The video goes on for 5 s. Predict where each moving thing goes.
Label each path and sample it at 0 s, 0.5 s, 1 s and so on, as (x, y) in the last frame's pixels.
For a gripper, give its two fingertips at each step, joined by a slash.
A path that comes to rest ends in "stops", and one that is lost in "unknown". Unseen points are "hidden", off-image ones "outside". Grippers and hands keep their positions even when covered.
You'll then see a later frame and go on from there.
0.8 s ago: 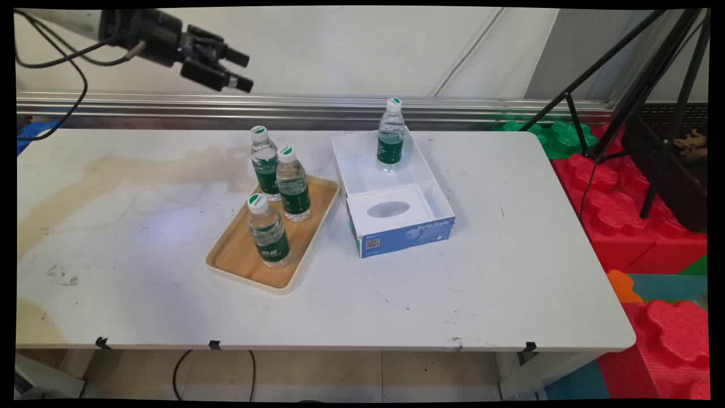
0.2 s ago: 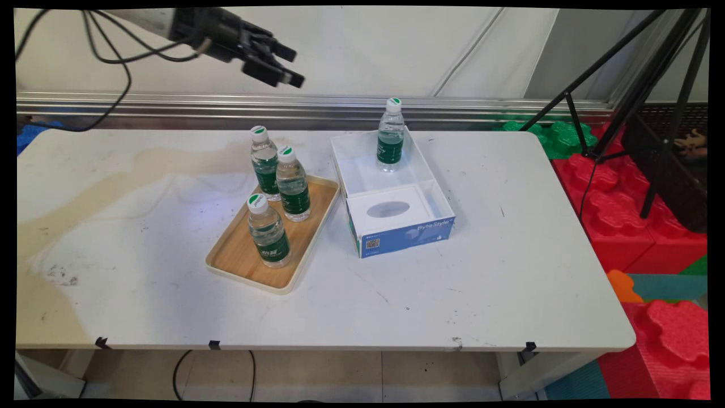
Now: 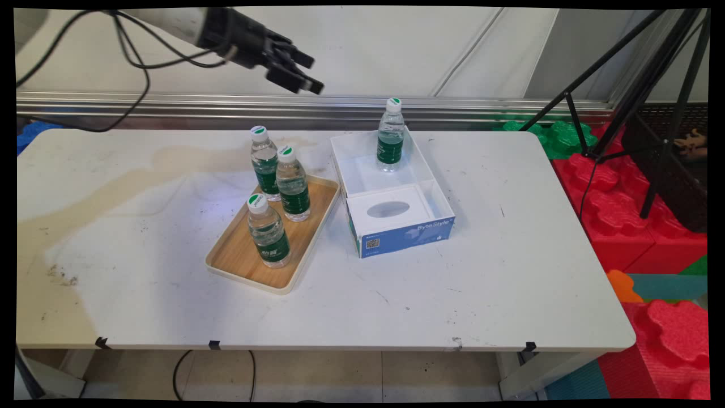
water bottle with green label: (391, 136) (391, 136) (391, 136) (391, 136) (391, 136) (393, 136) (392, 135) (386, 127) (374, 113) (356, 95) (332, 77)
black robot gripper: (322, 88)/(313, 62) (357, 110)/(347, 85) (376, 125)/(365, 101) (385, 133)/(374, 109) (393, 141)/(384, 117) (400, 140)/(393, 120) (401, 138)/(395, 121) (395, 130)/(388, 113) (383, 116)/(376, 99) (365, 96)/(359, 79) (339, 78)/(334, 61)

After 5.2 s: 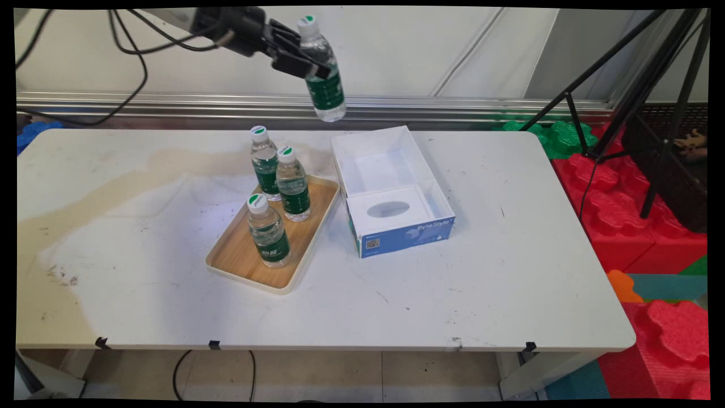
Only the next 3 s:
water bottle with green label: (322, 70) (279, 67) (256, 89) (234, 112) (233, 149) (240, 176) (242, 198)
black robot gripper: (327, 73)/(323, 54) (283, 67)/(280, 47) (259, 90)/(257, 69) (238, 115)/(235, 94) (237, 152)/(234, 131) (243, 181)/(240, 159) (247, 203)/(244, 181)

